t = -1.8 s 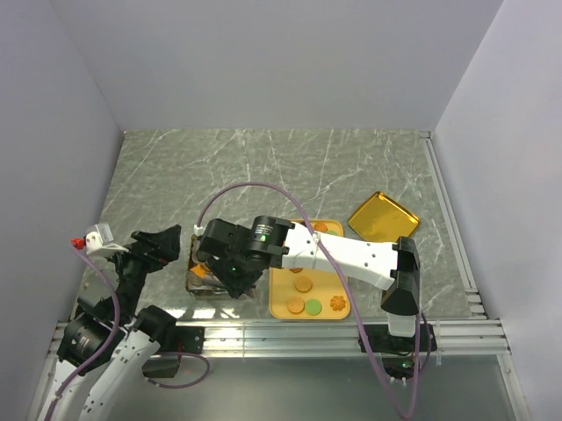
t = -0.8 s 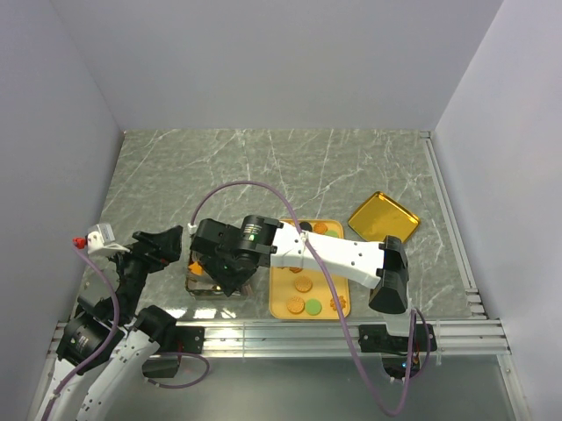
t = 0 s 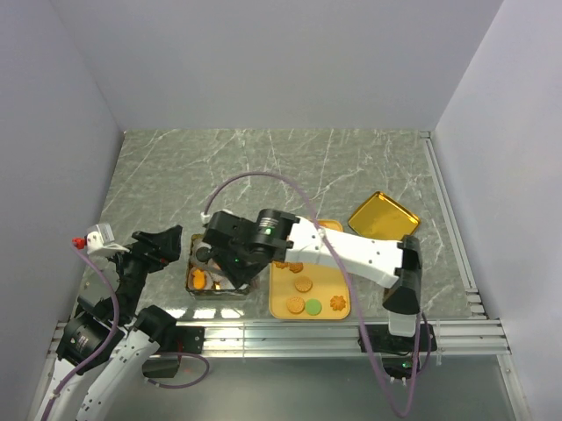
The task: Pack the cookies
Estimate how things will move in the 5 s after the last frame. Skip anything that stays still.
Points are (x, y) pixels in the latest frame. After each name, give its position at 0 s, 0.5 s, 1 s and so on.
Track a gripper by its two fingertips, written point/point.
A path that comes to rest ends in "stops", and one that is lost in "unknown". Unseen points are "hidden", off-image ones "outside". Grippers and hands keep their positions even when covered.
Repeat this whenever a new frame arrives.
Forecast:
round tan cookie: (296, 266) hidden (296, 266) (296, 266) (296, 266) (295, 265) (292, 249) (277, 233) (250, 245) (237, 262) (236, 267)
metal tongs: (225, 270) (290, 267) (312, 276) (314, 282) (314, 284) (313, 284) (311, 267) (298, 249) (275, 258) (265, 273) (262, 278)
robot's right gripper: (235, 283)/(248, 273) (300, 279)/(314, 271) (328, 293)/(342, 286) (321, 295)/(335, 287) (317, 296)/(330, 288) (321, 297)/(331, 291) (325, 280)/(335, 276) (306, 256)/(316, 252) (286, 273)/(295, 267) (276, 285)/(284, 278) (273, 290)/(282, 283)

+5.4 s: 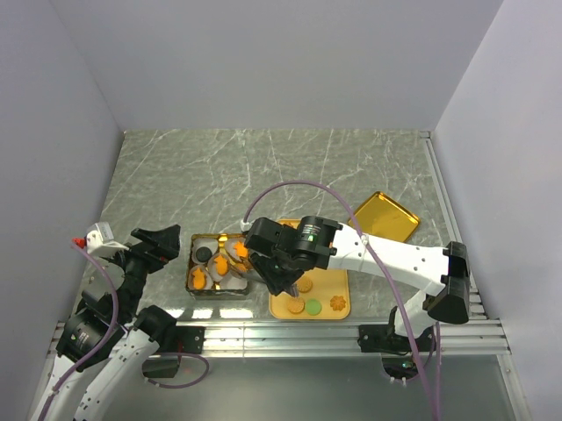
metal tongs: (261, 279) (260, 278) (263, 250) (281, 183) (303, 167) (306, 172) (305, 177) stops
robot's right gripper: (272, 291)/(282, 283) (271, 292)/(283, 282) (266, 268)/(277, 260) (279, 195)/(290, 194) (298, 180)/(308, 180) (298, 189)/(313, 190) (298, 192)/(315, 193) (344, 174)/(362, 180) (364, 199)/(377, 204) (360, 203)/(370, 208) (357, 207)/(363, 209)

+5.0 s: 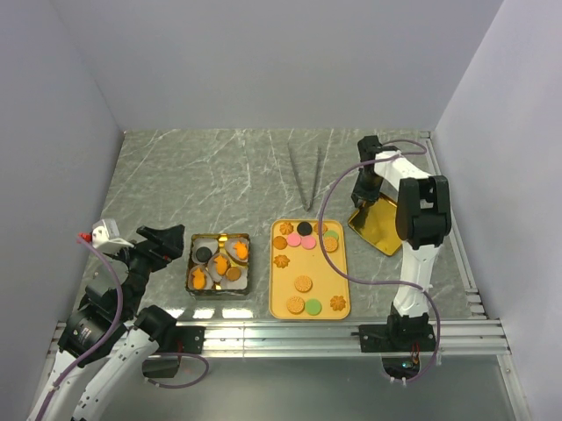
green Christmas tin lid with gold inside: (384, 224) (363, 205) (305, 171) (262, 156) (249, 178) (237, 197) (213, 203) (207, 211) (219, 220) (237, 217) (288, 196)
robot's left gripper: (157, 237)/(181, 225) (156, 237)/(180, 225) (158, 224)/(181, 209) (208, 208)/(220, 204) (211, 207)/(207, 208) (217, 196)/(213, 197) (201, 201)/(200, 202) (196, 210)/(196, 210) (214, 216)/(214, 216) (223, 219)/(225, 212) (198, 234)/(213, 216)
robot's right gripper: (356, 206)/(363, 209) (349, 206)/(349, 206) (292, 157)/(292, 157) (277, 145)/(277, 145) (275, 166)/(275, 166) (261, 187)/(261, 187) (253, 178)/(253, 178) (244, 194)/(245, 204) (246, 207)/(247, 212) (249, 212)/(249, 214) (295, 186)/(295, 188)

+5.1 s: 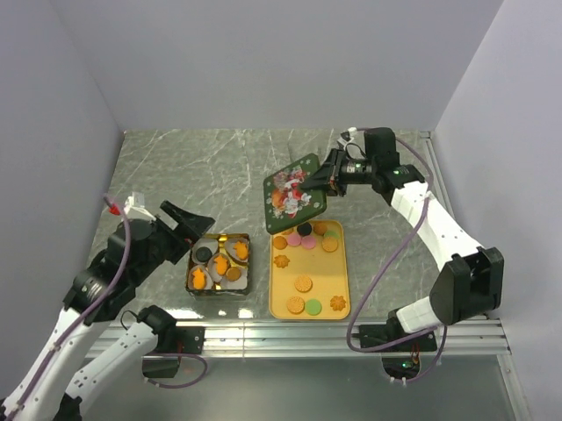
orange fish-shaped cookie: (198, 279) (198, 279) (203, 272) (209, 263) (215, 255) (218, 250) (220, 250) (221, 249) hidden hidden hidden
round tan cookie: (233, 274) (233, 274) (237, 264) (242, 253) (247, 242) (250, 237) (251, 236) (252, 235) hidden hidden hidden
green Christmas tin lid with gold inside: (294, 194) (302, 210) (302, 213) (302, 213) (302, 214) (277, 214) (248, 214) (229, 217) (233, 217) (237, 217) (241, 217)
square cookie tin with paper cups: (219, 265) (219, 265) (223, 257) (227, 247) (232, 238) (235, 232) (236, 231) (237, 230) (239, 228) (240, 226) (242, 224)
robot's left gripper: (196, 238)/(212, 219) (178, 253)/(203, 237) (181, 253)/(197, 246) (189, 254)/(194, 252) (200, 234)/(203, 232) (199, 221)/(216, 213) (177, 228)/(192, 212) (198, 238)/(208, 223) (201, 243)/(210, 229) (209, 235)/(219, 222) (212, 225)/(223, 214)
robot's right gripper: (300, 187)/(301, 189) (307, 203)/(308, 204) (308, 208)/(309, 209) (309, 208)/(310, 209) (307, 207)/(308, 209) (285, 192)/(286, 193) (245, 210)/(246, 211) (232, 213)/(233, 215) (232, 216)/(233, 218) (239, 214)/(242, 217) (252, 213)/(264, 222)

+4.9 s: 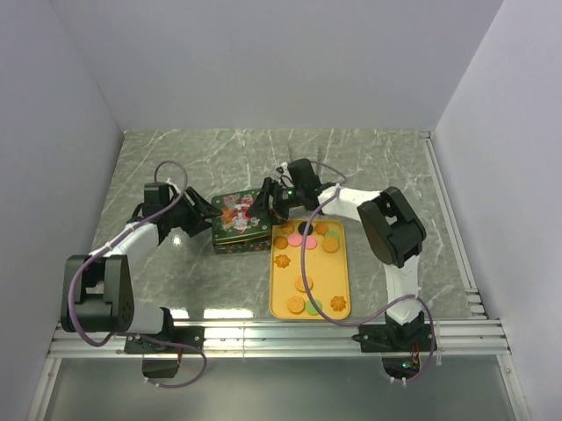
green Christmas tin lid with gold inside: (241, 217) (242, 217) (245, 218) (246, 217) (248, 216) (250, 215) stops
square cookie tin with paper cups: (241, 225) (244, 224) (246, 224) (247, 223) (248, 221) (250, 221) stops
robot's left gripper: (211, 224)/(221, 213) (216, 229)/(227, 217) (215, 226)/(229, 217) (217, 224)/(232, 217) (221, 218)/(237, 211) (225, 214)/(242, 208) (226, 215)/(243, 208) (216, 220)/(242, 211) (196, 211)/(224, 201) (180, 221)/(208, 209) (167, 218)/(196, 206)
robot's right gripper: (247, 214)/(259, 223) (275, 217)/(290, 225) (279, 213)/(294, 221) (274, 200)/(287, 207) (274, 200)/(280, 204) (262, 196)/(262, 196) (265, 218)/(265, 218) (266, 217)/(266, 217) (268, 217)/(268, 217) (270, 215)/(270, 216) (279, 195)/(284, 196)

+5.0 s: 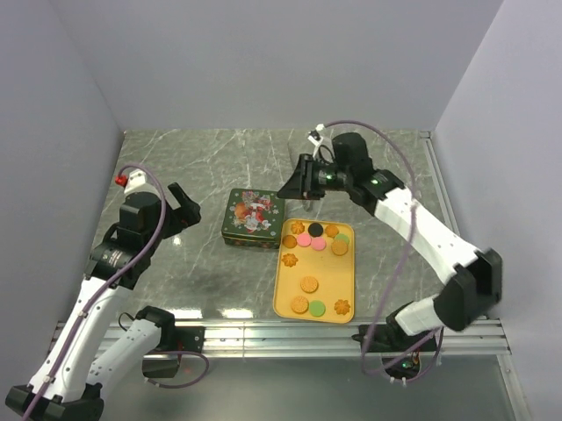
robot's left gripper: (168, 219)/(197, 206) (158, 228)/(188, 216) (152, 233)/(181, 222) (147, 229)/(175, 218) (157, 203)/(185, 197) stops
robot's right gripper: (277, 195)/(282, 196) (316, 229)/(327, 225) (324, 242)/(345, 232) (314, 238)/(335, 226) (315, 235)/(337, 223) (323, 232)/(349, 225) (363, 221)/(393, 223) (374, 204)/(402, 209) (369, 200)/(396, 203) stops

